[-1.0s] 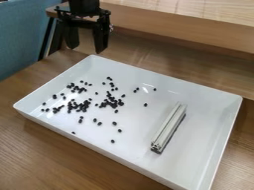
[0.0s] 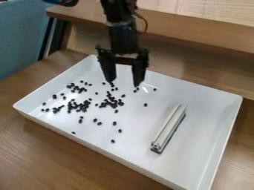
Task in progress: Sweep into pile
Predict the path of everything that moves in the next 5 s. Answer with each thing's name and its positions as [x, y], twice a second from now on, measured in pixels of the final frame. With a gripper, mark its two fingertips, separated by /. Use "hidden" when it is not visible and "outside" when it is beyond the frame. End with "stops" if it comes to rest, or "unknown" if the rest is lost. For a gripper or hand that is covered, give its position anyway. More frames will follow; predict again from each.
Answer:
silver aluminum bar: [169, 127] [169, 127] [169, 127] [169, 127] [170, 128] [169, 128] [155, 130] [124, 127] [99, 113] [94, 99] [94, 88]
small black beans: [91, 102] [91, 102] [91, 102] [91, 102] [91, 102] [91, 102] [91, 102] [90, 102] [88, 98] [86, 95] [84, 94]
black robot gripper: [111, 82]/[136, 87] [129, 97]/[156, 103] [138, 109]/[166, 115] [156, 124]/[185, 132] [158, 130]/[184, 138] [159, 131]/[176, 137] [146, 132]/[159, 140] [117, 128]/[127, 138] [92, 113]/[100, 123] [88, 99]/[95, 108] [88, 90]/[97, 97]

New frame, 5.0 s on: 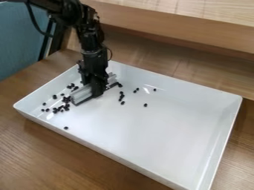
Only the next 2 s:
black robot gripper: [88, 90]/[97, 97] [82, 91]/[95, 99] [77, 93]/[94, 101] [72, 86]/[91, 94] [69, 75]/[89, 80]

